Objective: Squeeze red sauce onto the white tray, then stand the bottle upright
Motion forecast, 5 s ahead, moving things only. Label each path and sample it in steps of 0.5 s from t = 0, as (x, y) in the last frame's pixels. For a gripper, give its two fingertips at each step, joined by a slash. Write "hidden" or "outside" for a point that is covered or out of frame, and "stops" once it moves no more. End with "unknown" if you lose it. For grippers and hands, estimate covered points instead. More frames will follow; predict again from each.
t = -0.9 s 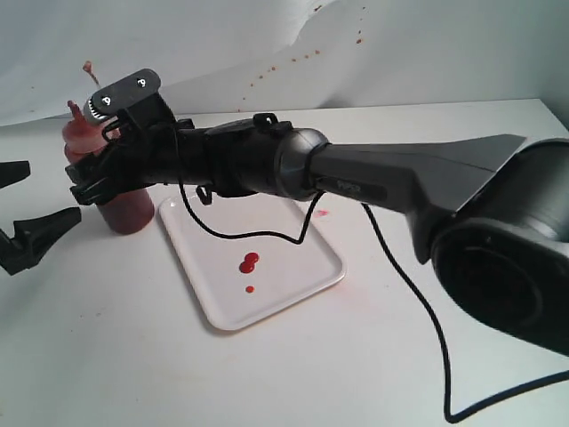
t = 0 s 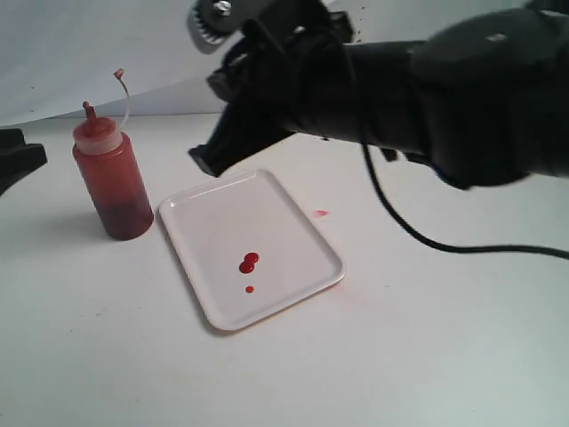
robot's left gripper: (23, 134)/(41, 148) (56, 150)/(56, 150) outside outside outside outside outside outside stops
robot's right gripper: (231, 85)/(231, 85) (518, 44)/(518, 44) (561, 73)/(561, 73) (562, 73)/(562, 73) (562, 73)/(562, 73) (562, 73)/(562, 73) (562, 73)/(562, 73) (562, 73)/(562, 73) outside outside outside

